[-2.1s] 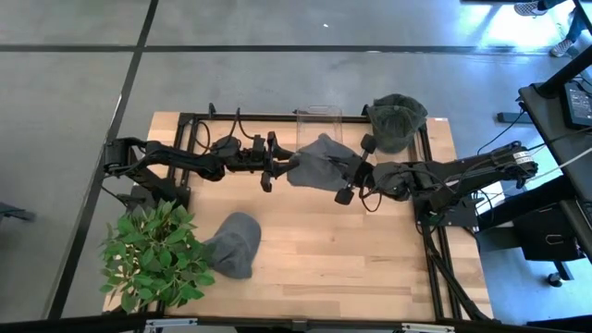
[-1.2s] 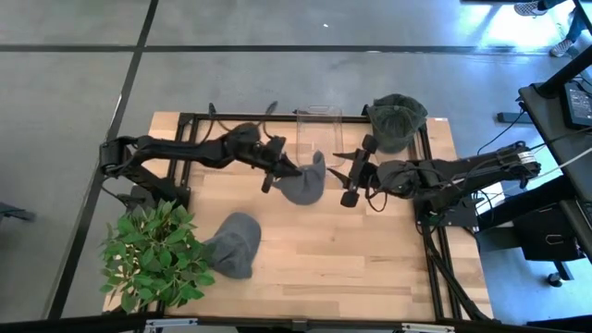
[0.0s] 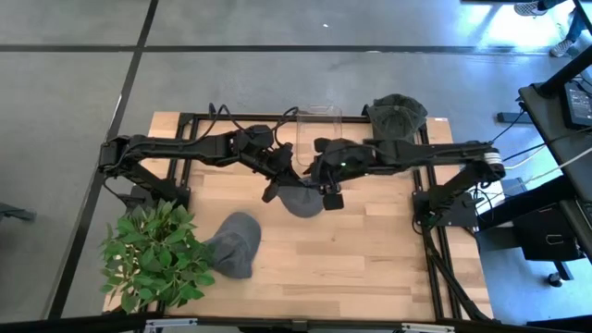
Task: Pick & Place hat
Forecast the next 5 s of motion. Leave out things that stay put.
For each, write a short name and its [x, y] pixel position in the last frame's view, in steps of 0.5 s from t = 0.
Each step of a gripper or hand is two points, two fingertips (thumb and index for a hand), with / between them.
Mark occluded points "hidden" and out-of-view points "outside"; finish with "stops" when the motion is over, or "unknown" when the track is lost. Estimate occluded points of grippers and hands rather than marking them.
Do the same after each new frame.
grey baseball cap: [302, 195] [301, 193] [301, 196] [301, 194] [302, 187] [311, 157] [324, 108] [321, 114] [318, 119] stops
robot's left gripper: [304, 185]/[304, 185] [302, 186]/[302, 186] [302, 186]/[302, 186] [302, 187]/[302, 187] [300, 180]/[298, 185] [285, 156]/[284, 162] stops
robot's right gripper: [306, 186]/[304, 174] [306, 180]/[306, 178] [309, 187]/[307, 177] [308, 183]/[308, 181] [309, 175]/[309, 173] [320, 135]/[321, 133] [332, 90]/[333, 88] [329, 97]/[330, 96] [326, 102]/[327, 99] [323, 101]/[324, 99] [325, 100]/[328, 91]

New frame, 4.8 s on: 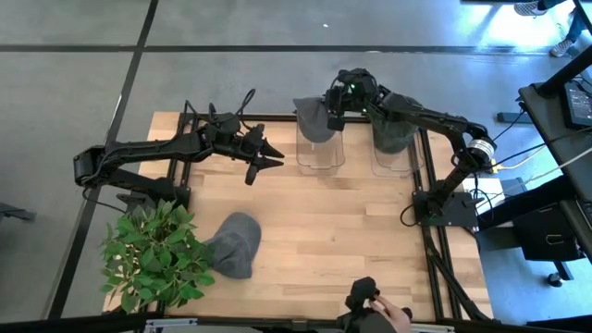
grey baseball cap: [231, 245] [231, 245] [231, 245] [231, 245] [231, 245] [231, 245] [231, 245] [231, 245] [235, 245] [240, 244] [261, 227]
human hand: [370, 302]/[376, 295] [380, 318]/[380, 305] outside outside outside outside outside outside outside outside outside
robot's left gripper: [284, 157]/[283, 164] [284, 157]/[283, 163] [272, 180]/[271, 185] [263, 198]/[262, 204] [261, 207]/[259, 211] [260, 210]/[258, 214] [255, 206]/[253, 215] [252, 213]/[251, 220] [247, 221]/[244, 227] [245, 228]/[245, 228] [259, 208]/[259, 208]
robot's right gripper: [323, 102]/[324, 96] [324, 98]/[327, 86] [316, 141]/[318, 129] [324, 174]/[326, 162] stops

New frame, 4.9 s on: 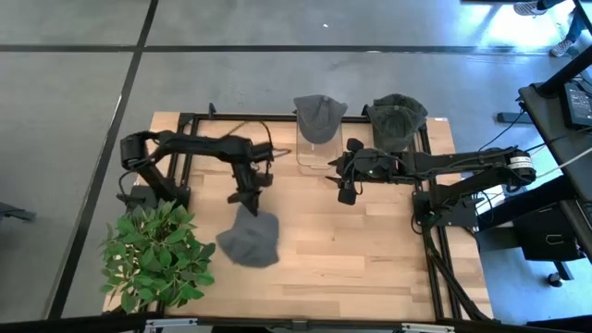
grey baseball cap: [249, 237] [296, 202] [299, 173] [307, 136] [297, 111] [298, 116] [299, 120] stops
robot's left gripper: [256, 216]/[256, 216] [268, 181]/[268, 181] [270, 160]/[270, 160] [272, 135]/[272, 136] [252, 123]/[252, 123] [261, 129]/[261, 129] [262, 133]/[262, 133] stops
robot's right gripper: [326, 177]/[329, 164] [325, 173]/[327, 160] [343, 175]/[347, 164] [343, 186]/[344, 175] [343, 164]/[346, 151] [330, 157]/[332, 142] [337, 157]/[341, 142] [336, 148]/[344, 129] [329, 148]/[336, 128] [326, 143]/[330, 134] [329, 136]/[330, 134]

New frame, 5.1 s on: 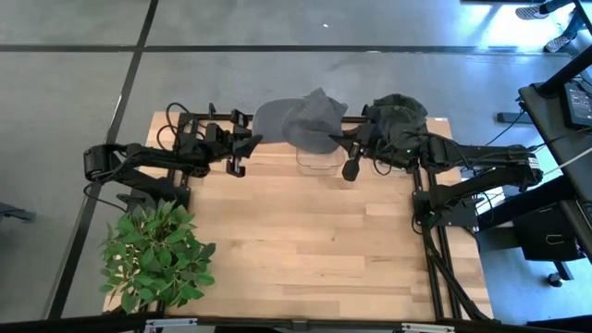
grey baseball cap: [299, 122] [321, 135] [335, 143] [322, 134] [319, 130] stops
robot's left gripper: [262, 132]/[262, 135] [273, 137]/[271, 147] [273, 167]/[268, 174] [275, 166]/[270, 173] [275, 166]/[270, 173] [275, 167]/[271, 175] [275, 166]/[271, 174] [275, 167]/[271, 175] [276, 164]/[273, 171] [254, 160]/[251, 168] [242, 159]/[239, 167]
robot's right gripper: [330, 134]/[331, 132] [341, 130]/[341, 129] [346, 129]/[347, 128] [333, 125]/[333, 124] [325, 122]/[325, 120] [320, 117]/[320, 116] [324, 115]/[322, 107] [324, 121]/[321, 109] [326, 117]/[326, 103] [332, 161]/[333, 148] [351, 181]/[353, 169]

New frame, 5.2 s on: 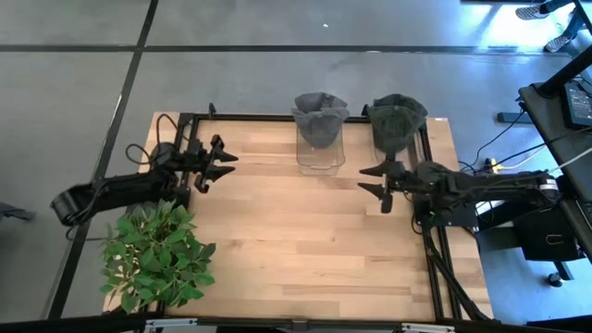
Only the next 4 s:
robot's left gripper: [239, 159]/[236, 168] [235, 159]/[232, 168] [230, 148]/[227, 156] [243, 157]/[242, 164] [243, 161]/[243, 169] [240, 170]/[241, 177] [234, 167]/[235, 175] stops
robot's right gripper: [357, 184]/[358, 172] [369, 184]/[370, 172] [374, 180]/[376, 169] [373, 177]/[376, 167] [372, 178]/[376, 169] [372, 180]/[376, 170] [372, 179]/[376, 169] stops

